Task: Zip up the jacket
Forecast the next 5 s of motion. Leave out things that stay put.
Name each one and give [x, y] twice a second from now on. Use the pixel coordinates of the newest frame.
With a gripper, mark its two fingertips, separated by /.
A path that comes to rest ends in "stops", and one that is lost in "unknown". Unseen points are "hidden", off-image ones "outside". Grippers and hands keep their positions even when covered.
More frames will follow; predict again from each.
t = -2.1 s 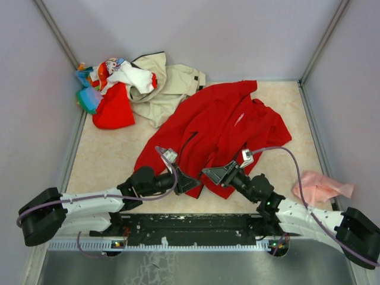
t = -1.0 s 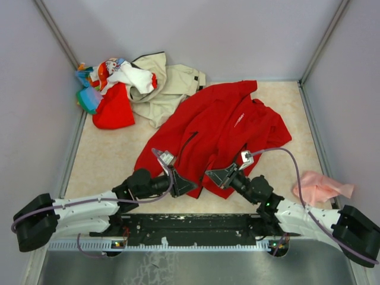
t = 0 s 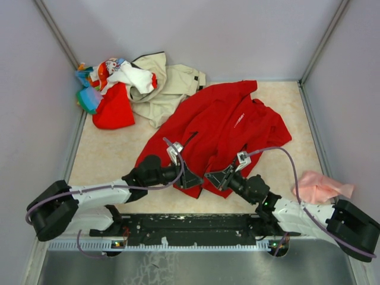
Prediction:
robot's left gripper: [200, 178]/[204, 180] [203, 182]/[203, 182] [200, 181]/[200, 181] [200, 180]/[200, 180] [199, 180]/[199, 180] [199, 179]/[199, 179] [199, 181]/[199, 181] [194, 183]/[196, 184] [188, 179]/[195, 183] [185, 186]/[192, 190] [182, 187]/[190, 192]
robot's right gripper: [205, 174]/[205, 174] [204, 174]/[204, 174] [203, 174]/[205, 174] [201, 176]/[205, 176] [198, 175]/[202, 176] [197, 174]/[198, 174] [196, 175]/[196, 175] [199, 174]/[199, 174] [205, 164]/[205, 164] [211, 156]/[211, 156] [215, 154]/[215, 154]

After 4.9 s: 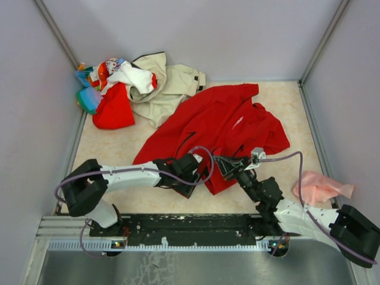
robot's left gripper: [181, 187]/[189, 192] [183, 188]/[189, 192] [188, 189]/[188, 189] [190, 177]/[190, 177] [193, 157]/[193, 157] [193, 152]/[193, 152] [193, 156]/[193, 156] [194, 159]/[194, 159] [195, 160]/[195, 160] stops
robot's right gripper: [215, 154]/[215, 154] [216, 154]/[216, 154] [216, 154]/[216, 154] [217, 154]/[217, 154] [212, 158]/[212, 158] [206, 161]/[206, 161] [202, 163]/[202, 163] stops

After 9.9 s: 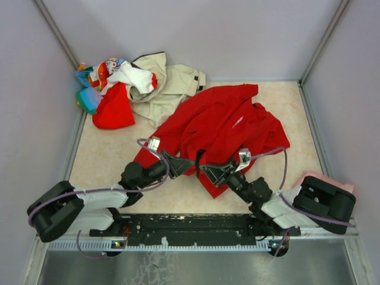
robot's left gripper: [195, 161]/[195, 161] [195, 163]/[195, 163] [196, 163]/[196, 163] [190, 169]/[193, 171] [193, 165]/[196, 169] [199, 167]/[199, 167] [200, 167]/[200, 167] [202, 173]/[203, 173] [196, 170]/[200, 174] [204, 170]/[206, 173] [201, 177]/[201, 177]
robot's right gripper: [200, 164]/[200, 164] [201, 163]/[201, 163] [203, 161]/[203, 161] [202, 163]/[202, 163] [201, 163]/[201, 163] [200, 165]/[200, 165] [202, 163]/[202, 163] [210, 161]/[210, 161] stops

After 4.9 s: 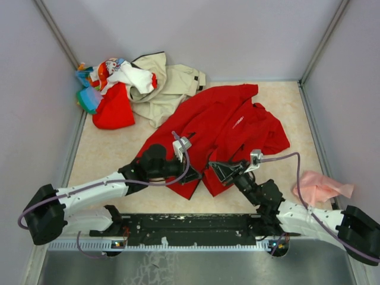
robot's left gripper: [202, 176]/[202, 176] [197, 172]/[199, 174] [198, 158]/[202, 161] [202, 160]/[206, 163] [202, 160]/[206, 163] [207, 166]/[207, 166] [206, 167]/[206, 167] stops
robot's right gripper: [210, 161]/[210, 161] [210, 161]/[210, 161] [207, 166]/[207, 166] [204, 169]/[204, 169] [204, 169]/[204, 169] [204, 170]/[204, 170] [202, 174]/[204, 173] [199, 177]/[203, 175] [198, 176]/[200, 175] stops

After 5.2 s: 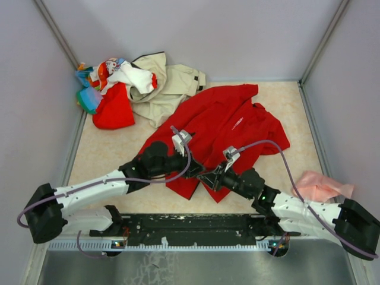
robot's left gripper: [203, 166]/[205, 168] [190, 168]/[196, 173] [196, 172]/[199, 176] [199, 176]/[199, 177] [197, 179]/[197, 179] [197, 179]/[197, 179] [191, 179]/[191, 179] [193, 173]/[198, 178] [202, 172]/[203, 174] [201, 176]/[201, 176] [196, 174]/[196, 174]
robot's right gripper: [198, 175]/[198, 175] [201, 173]/[201, 173] [202, 173]/[202, 173] [202, 172]/[202, 172] [203, 173]/[203, 173] stops

